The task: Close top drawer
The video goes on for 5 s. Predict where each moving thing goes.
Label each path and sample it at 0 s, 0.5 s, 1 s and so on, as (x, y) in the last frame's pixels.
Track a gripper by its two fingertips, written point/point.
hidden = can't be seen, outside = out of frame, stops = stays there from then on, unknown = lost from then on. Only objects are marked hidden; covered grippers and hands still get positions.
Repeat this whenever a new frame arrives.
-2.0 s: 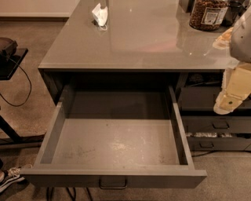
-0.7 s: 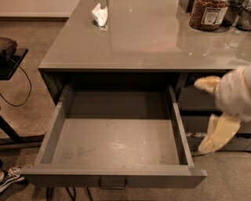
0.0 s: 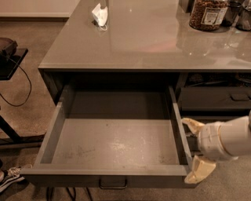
robot gripper: (182, 120)/(186, 181) (190, 132)/(196, 195) (200, 140)/(208, 199) (202, 144)/(208, 199) (202, 151)/(207, 199) (202, 160)/(207, 199) (202, 169)/(206, 199) (200, 196)/(203, 199) (195, 199)/(198, 199) (190, 199)/(191, 199) (182, 199)/(183, 199)

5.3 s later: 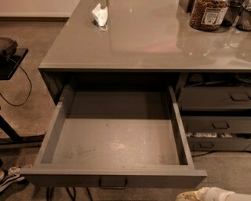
grey drawer with metal handle: (116, 134) (116, 134) (116, 134) (116, 133) (116, 129) (116, 123) (116, 115) (117, 105) (117, 104) (117, 100) (118, 95)
robot gripper: (176, 198)/(178, 199) (173, 188)/(174, 194) (171, 184)/(172, 190) (173, 180)/(173, 187) (177, 174)/(177, 180) (178, 165)/(178, 170) (167, 148)/(167, 154) (155, 138)/(155, 144) (153, 132)/(153, 137) (152, 126)/(152, 130) (153, 121)/(153, 125)

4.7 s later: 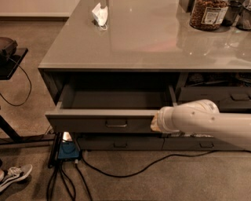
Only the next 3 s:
grey drawer with metal handle: (117, 99) (118, 94) (118, 90) (118, 87) (118, 86) stops
robot gripper: (152, 123)/(151, 128) (153, 118)/(153, 122) (152, 110)/(152, 114) (152, 106)/(151, 110) (152, 103)/(151, 111) (153, 100)/(150, 114) (153, 98)/(150, 117)

